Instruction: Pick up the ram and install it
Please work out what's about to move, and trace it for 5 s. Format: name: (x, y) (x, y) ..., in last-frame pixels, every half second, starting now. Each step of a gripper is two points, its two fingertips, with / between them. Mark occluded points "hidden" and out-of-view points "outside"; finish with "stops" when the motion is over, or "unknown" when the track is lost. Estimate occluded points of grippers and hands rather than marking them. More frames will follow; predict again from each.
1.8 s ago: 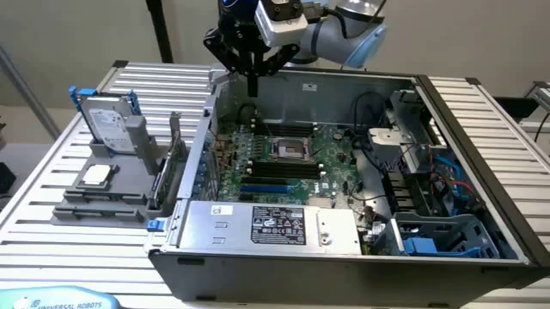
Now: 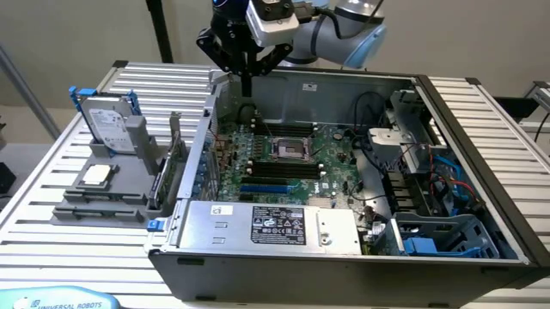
gripper: (247, 92)/(246, 92) (234, 92)/(233, 92) (219, 92)/(219, 92) (205, 92)/(204, 92) (190, 93)/(189, 93) (175, 94)/(175, 94) (161, 95)/(161, 95) (148, 95)/(148, 95) (136, 96)/(135, 96) (124, 97)/(123, 97) (113, 98)/(113, 98)

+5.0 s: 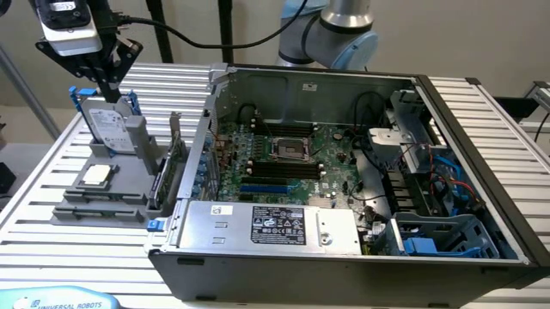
gripper: (113, 98)/(113, 98) (109, 102)/(108, 102) (104, 108)/(104, 108) (100, 114)/(99, 114) (95, 118)/(94, 118) (90, 121)/(90, 121) (87, 123)/(87, 123) (84, 125)/(83, 125) stops

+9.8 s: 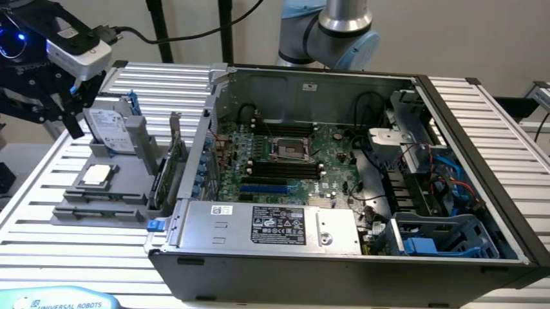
gripper: (77, 133)/(76, 133) (77, 134)/(76, 134) (77, 135)/(77, 135) (77, 136)/(77, 137) (78, 138)/(77, 138) (78, 139)/(78, 139) (79, 141)/(78, 141) (79, 143)/(79, 143) (78, 147)/(78, 148) (75, 151)/(75, 152) (73, 157)/(72, 157)

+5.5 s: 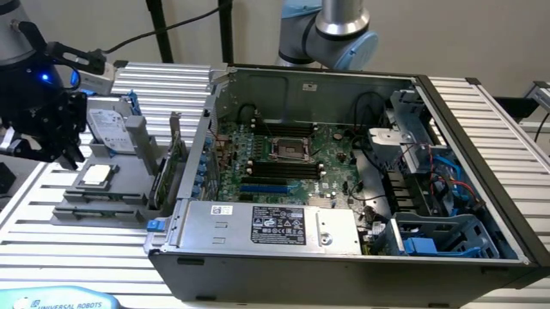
gripper: (74, 162)/(73, 163) (80, 163)/(71, 173) (83, 165)/(72, 178) (85, 169)/(74, 182) (87, 174)/(76, 187) (88, 178)/(78, 191) (90, 183)/(80, 196) (91, 187)/(82, 200) (93, 191)/(84, 204) (95, 195)/(86, 208) (97, 198)/(89, 211)

